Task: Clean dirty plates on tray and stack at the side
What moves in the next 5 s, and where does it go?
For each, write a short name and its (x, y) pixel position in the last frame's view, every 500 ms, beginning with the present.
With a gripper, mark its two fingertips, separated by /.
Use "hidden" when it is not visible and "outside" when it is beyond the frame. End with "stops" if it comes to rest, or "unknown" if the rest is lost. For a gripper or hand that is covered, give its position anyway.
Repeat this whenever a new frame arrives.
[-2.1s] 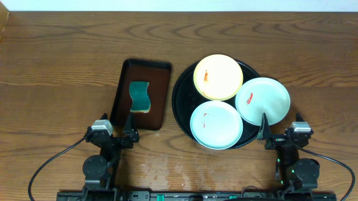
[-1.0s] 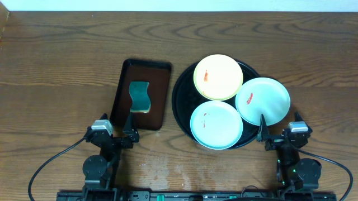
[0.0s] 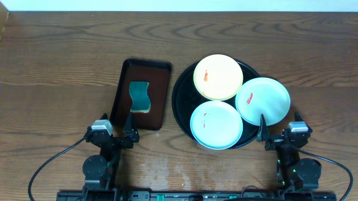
robot's left gripper: (110, 111)/(135, 112) (110, 111)/(135, 112) (110, 111)/(135, 112) (110, 111)/(135, 112) (110, 111)/(135, 112) (118, 115)/(142, 118) (112, 100)/(140, 102) (122, 85)/(133, 86) (118, 88)/(136, 85) (121, 88)/(138, 84) (123, 91)/(140, 87)
robot's right gripper: (263, 115)/(294, 113) (263, 115)/(294, 113) (263, 115)/(294, 113) (263, 115)/(294, 113) (263, 115)/(293, 113) (263, 117)/(294, 115) (262, 103)/(293, 100) (252, 77)/(262, 76) (241, 81)/(257, 81) (240, 78)/(253, 78) (241, 78)/(250, 78)

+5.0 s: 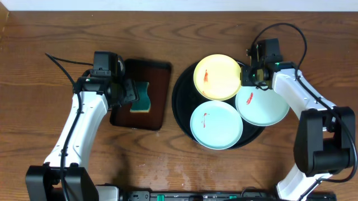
robot's left gripper: (123, 91)/(140, 87) (123, 90)/(140, 86) (122, 90)/(142, 86) (122, 98)/(145, 93) (119, 88)/(143, 85) (119, 88)/(143, 85) (119, 88)/(143, 84) (118, 88)/(141, 85) (125, 92)/(145, 89) (129, 94)/(148, 91) (136, 92)/(152, 88)
robot's right gripper: (241, 78)/(250, 78) (238, 80)/(247, 80) (236, 79)/(247, 78) (236, 79)/(249, 79) (236, 78)/(248, 78) (240, 79)/(243, 78) (240, 78)/(240, 78) stops

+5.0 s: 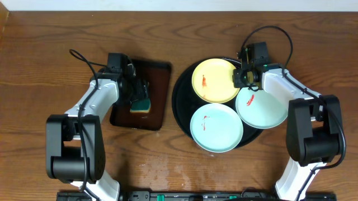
robot's left gripper: (136, 92)/(152, 88) (136, 97)/(150, 93) (147, 105)/(148, 105) (153, 109)/(154, 109) (151, 107)/(153, 107) (151, 109)/(153, 109) (161, 113)/(163, 113) (157, 113)/(159, 113) (162, 116)/(163, 116) (168, 117)/(170, 117) (171, 117)/(173, 117)

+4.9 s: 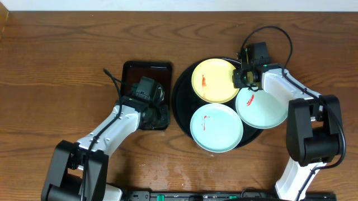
green and yellow sponge: hidden hidden (145, 98) (145, 98) (145, 98) (145, 98) (145, 98) (145, 98) (145, 98) (144, 96) (141, 89)
robot's left gripper: (170, 117)/(172, 116) (172, 111)/(173, 111) (149, 90)/(150, 89) (139, 85)/(152, 83) (140, 88)/(154, 85) (140, 94)/(155, 91) (140, 94)/(154, 91) (140, 94)/(154, 91) (139, 94)/(154, 90) (141, 95)/(153, 92) (145, 88)/(147, 88)

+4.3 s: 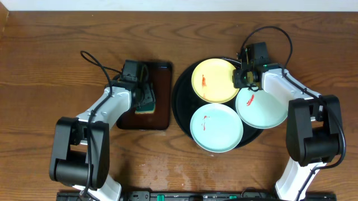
green and yellow sponge: (145, 98) (142, 91) (140, 84) (138, 82) (143, 93) (145, 97) (145, 97) (145, 98) (146, 98) (146, 98) (144, 93)
robot's left gripper: (139, 95)/(155, 91) (146, 93)/(149, 93) (141, 76)/(143, 76) (139, 73)/(142, 73) (147, 90)/(149, 90) (148, 90)/(151, 89) (144, 90)/(156, 88) (144, 91)/(156, 88) (143, 93)/(155, 90) (147, 93)/(152, 92) (146, 85)/(148, 85)

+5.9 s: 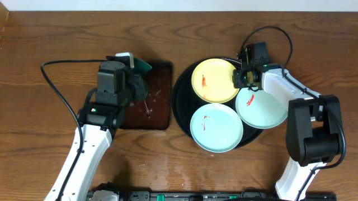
green and yellow sponge: (139, 77) (135, 75) (134, 76) (139, 81) (140, 75) (141, 68) (172, 61) (201, 67) (212, 80) stops
robot's left gripper: (141, 72)/(143, 72) (136, 68)/(138, 68) (136, 70)/(138, 69) (143, 71)/(144, 71) (142, 64)/(143, 64) (143, 65)/(145, 65) (171, 45)/(173, 45) (212, 67)/(213, 67) (217, 77)/(219, 77) (217, 79)/(218, 79) (214, 72)/(215, 73)

